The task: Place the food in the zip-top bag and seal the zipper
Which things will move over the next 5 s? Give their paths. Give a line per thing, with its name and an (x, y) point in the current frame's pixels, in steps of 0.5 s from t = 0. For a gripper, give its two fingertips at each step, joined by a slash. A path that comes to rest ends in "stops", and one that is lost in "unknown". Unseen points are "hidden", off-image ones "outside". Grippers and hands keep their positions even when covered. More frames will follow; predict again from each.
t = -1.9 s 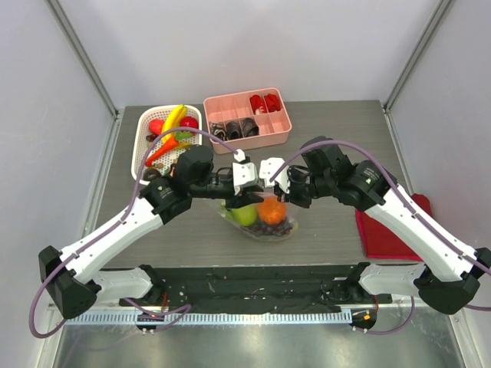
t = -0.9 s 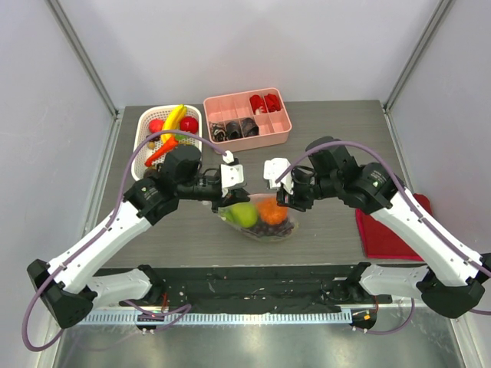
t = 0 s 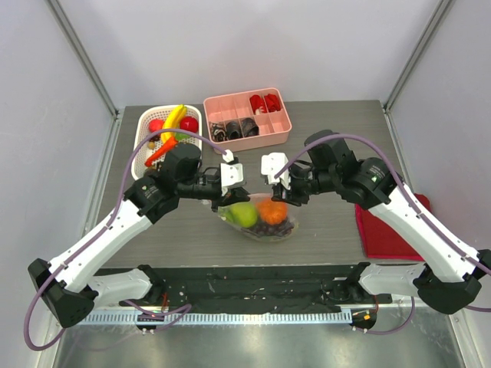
robot's left gripper: (250, 198)/(250, 198) (250, 198)/(250, 198) (250, 198)/(250, 198) (251, 196)/(251, 197) (229, 185)/(231, 197) (208, 198)/(214, 217) (219, 199)/(219, 199) stops
robot's right gripper: (272, 198)/(272, 188) (267, 193)/(267, 193) (264, 193)/(264, 193) (261, 191)/(261, 190) (264, 191)/(264, 190) (265, 191)/(265, 191) (267, 192)/(267, 191) (241, 193)/(241, 173) (219, 202)/(218, 184) (216, 191)/(216, 190) (230, 189)/(230, 188)

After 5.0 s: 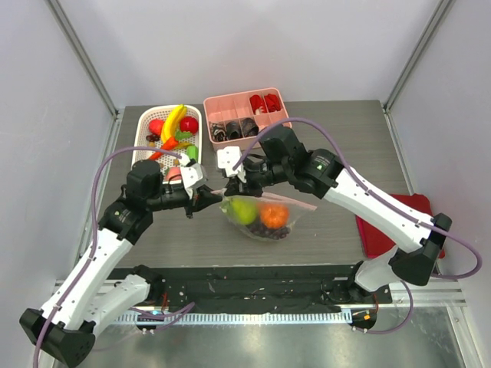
clear zip-top bag of toy food: (264, 215) (260, 212) (257, 212) (257, 212) (257, 211) (255, 211) (255, 211) (255, 211) (255, 211) (257, 207) (260, 204)
robot's left gripper: (221, 197)/(221, 197) (218, 196)/(218, 196) (218, 195)/(218, 196) (217, 194)/(217, 194) (216, 185)/(220, 197) (265, 180)/(266, 194) (285, 185)/(285, 190) (290, 189)/(290, 191) (283, 187)/(283, 188) (265, 178)/(265, 179) (236, 175)/(236, 176)
robot's right gripper: (227, 190)/(227, 189) (258, 186)/(258, 185) (288, 187)/(288, 186) (304, 203)/(305, 183) (295, 192)/(295, 192) (290, 189)/(290, 189) (290, 190)/(290, 190) (292, 191)/(292, 191) (291, 191)/(291, 190) (294, 187)/(294, 187) (302, 187)/(302, 187)

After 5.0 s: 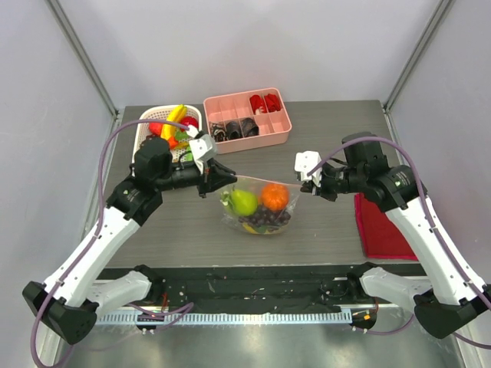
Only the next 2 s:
clear zip-top bag of toy food: (260, 204) (260, 201) (260, 179) (257, 201) (260, 237)
robot's left gripper: (236, 175)/(236, 176) (228, 171)/(228, 172) (228, 135)/(229, 136) (221, 192)/(222, 196) (209, 206)/(216, 233)
robot's right gripper: (302, 187)/(302, 187) (304, 181)/(304, 181) (304, 142)/(304, 142) (296, 204)/(296, 202) (293, 239)/(293, 211)

